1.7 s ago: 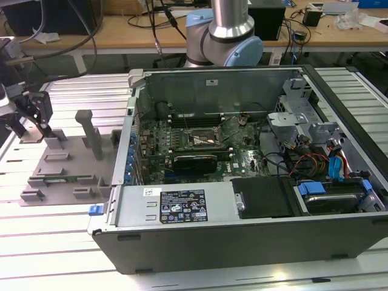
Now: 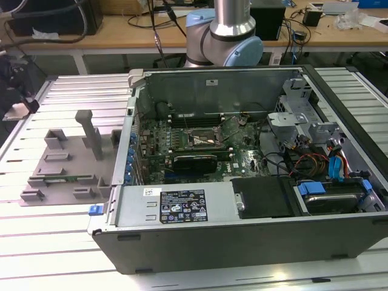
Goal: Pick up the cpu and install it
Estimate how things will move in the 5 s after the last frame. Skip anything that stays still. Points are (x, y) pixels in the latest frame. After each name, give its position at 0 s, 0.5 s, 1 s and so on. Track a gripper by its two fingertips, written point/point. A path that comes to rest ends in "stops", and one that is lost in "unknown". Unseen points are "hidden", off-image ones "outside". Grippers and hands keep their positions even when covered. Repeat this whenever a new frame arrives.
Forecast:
square silver CPU: (16, 112) (12, 105) (8, 98) (5, 90) (1, 82) (1, 82) (6, 82) (14, 82) (23, 82) (30, 82) (38, 81)
gripper: (35, 115)/(12, 116) (31, 107)/(8, 109) (27, 99)/(3, 101) (23, 92)/outside (20, 86)/outside (20, 86)/outside (25, 86)/(1, 88) (35, 86)/(10, 88) (43, 85)/(18, 87) (51, 85)/(26, 87) (57, 85)/(32, 87)

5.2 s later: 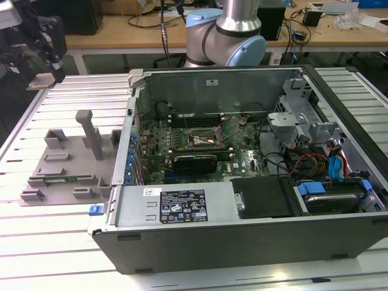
square silver CPU: (41, 81) (50, 81) (59, 80) (67, 80) (77, 80) (87, 80) (98, 79) (108, 79) (117, 78) (126, 78) (134, 78)
gripper: (60, 85)/(36, 87) (69, 84)/(44, 86) (77, 84)/(52, 86) (86, 84)/(61, 86) (95, 84)/(70, 86) (107, 83)/(82, 85) (116, 83)/(91, 85) (125, 83)/(101, 85) (134, 83)/(110, 85) (144, 82)/(120, 84) (156, 82)/(131, 84)

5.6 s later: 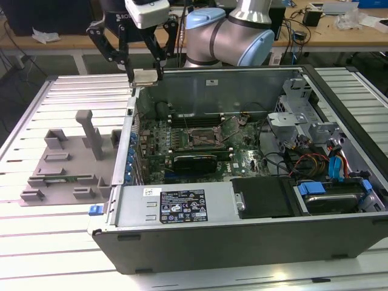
square silver CPU: (145, 78) (149, 81) (155, 86) (163, 91) (170, 95) (175, 100) (180, 104) (186, 108) (194, 111) (198, 115) (202, 118)
gripper: (160, 82)/(135, 84) (162, 85)/(138, 87) (168, 90)/(144, 92) (176, 94)/(153, 96) (183, 99)/(160, 100) (188, 104)/(166, 105) (192, 108)/(170, 109) (197, 111)/(176, 112) (204, 114)/(183, 115) (211, 118)/(190, 118) (211, 120)/(191, 121)

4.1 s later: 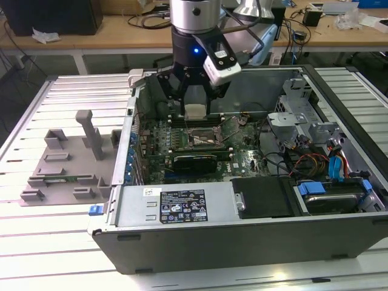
square silver CPU: (195, 112) (199, 115) (202, 117) (204, 117) stops
gripper: (206, 115)/(185, 115) (211, 118)/(191, 119) (211, 120)/(191, 121) (213, 119)/(194, 120) (215, 118)/(196, 119) stops

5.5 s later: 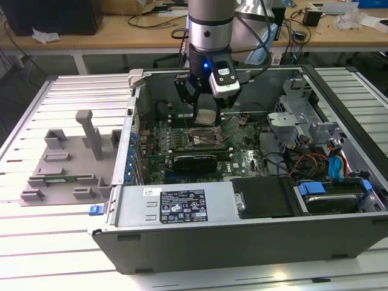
gripper: (216, 120)/(197, 118) (216, 121)/(198, 117) (216, 122)/(198, 117) (216, 122)/(199, 116) (216, 123)/(200, 116) (215, 124)/(201, 115) (215, 125)/(202, 115) (214, 125)/(202, 115) (213, 126)/(204, 115) stops

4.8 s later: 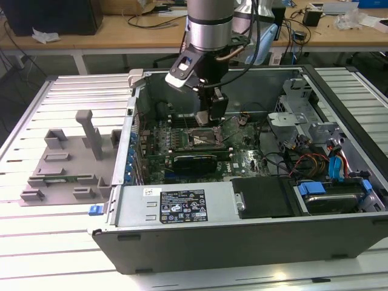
square silver CPU: (206, 118) (206, 119) (206, 121) (206, 122) (206, 124) (205, 126) (205, 128) (204, 129) (204, 130) stops
gripper: (212, 127)/(205, 115) (211, 127)/(206, 115) (211, 129)/(206, 116) (210, 130)/(206, 118) (210, 134)/(206, 121) (210, 135)/(206, 123) (209, 137)/(205, 124) (209, 138)/(205, 126) stops

